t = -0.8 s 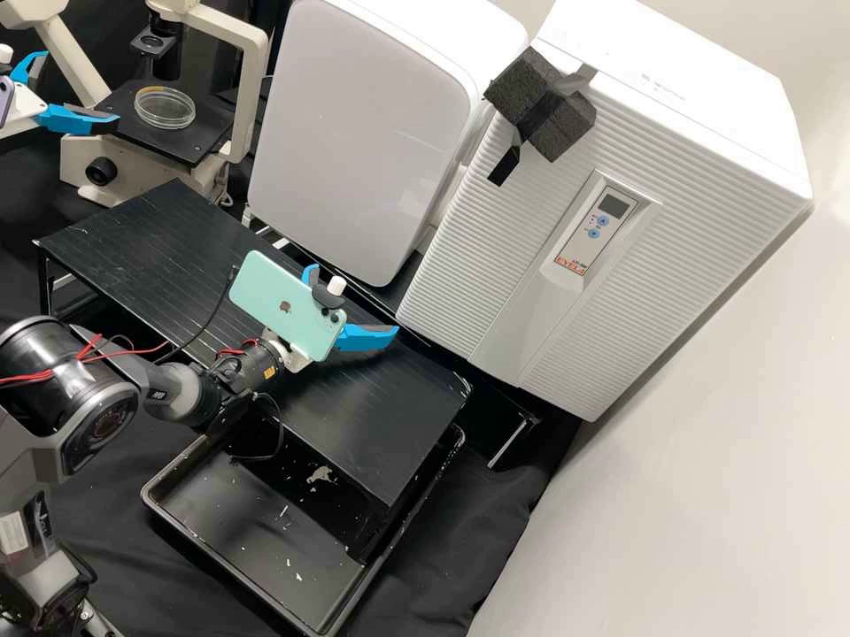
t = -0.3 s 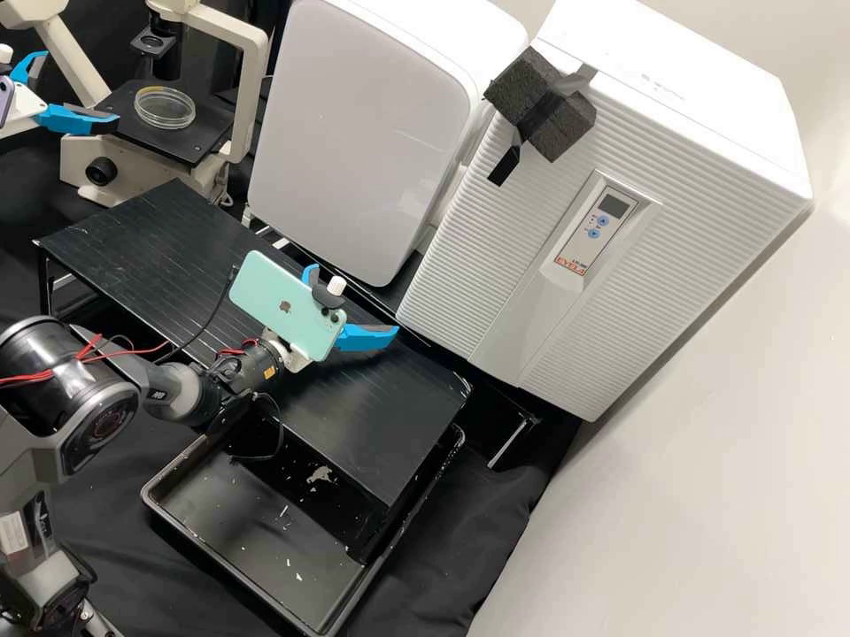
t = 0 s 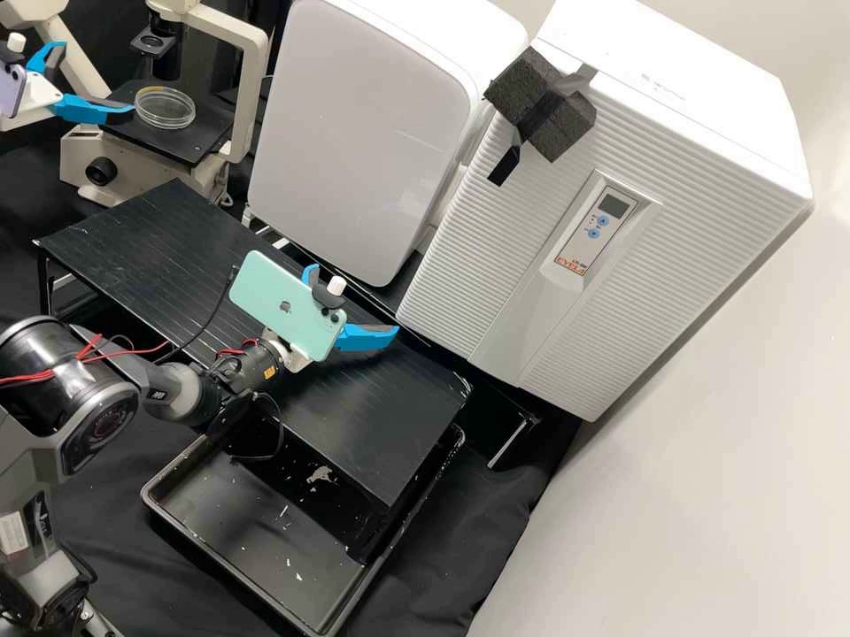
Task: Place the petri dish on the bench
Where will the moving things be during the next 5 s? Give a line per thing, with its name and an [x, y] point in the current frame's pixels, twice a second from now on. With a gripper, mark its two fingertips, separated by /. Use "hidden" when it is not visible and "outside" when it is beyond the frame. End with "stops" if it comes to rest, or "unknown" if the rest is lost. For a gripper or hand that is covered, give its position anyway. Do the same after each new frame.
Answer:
clear petri dish: [165, 108] [165, 108] [165, 108] [165, 108] [165, 108] [166, 110] [169, 114] [166, 119] [146, 115] [143, 115] [184, 173]
left gripper: [135, 108]/[66, 44] [182, 121]/[125, 60] [191, 126]/[135, 71] [198, 129]/[140, 76] [199, 128]/[143, 76] [198, 128]/[148, 80] [196, 129]/[154, 86] [189, 132]/[153, 92] [169, 128]/[134, 87] [164, 129]/[132, 85] [195, 196]/[189, 137]

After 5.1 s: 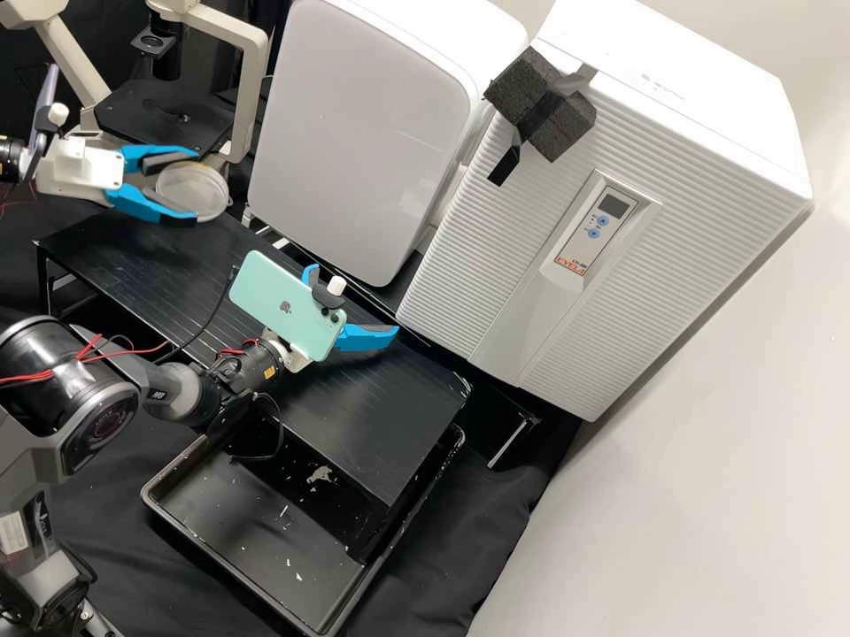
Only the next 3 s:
clear petri dish: [191, 191] [231, 245] [246, 288] [256, 298] stops
left gripper: [198, 215]/[201, 154] [231, 268]/[247, 211] [243, 313]/[266, 257] [250, 324]/[274, 267] [243, 324]/[269, 260] [226, 319]/[255, 243] [210, 313]/[241, 226]

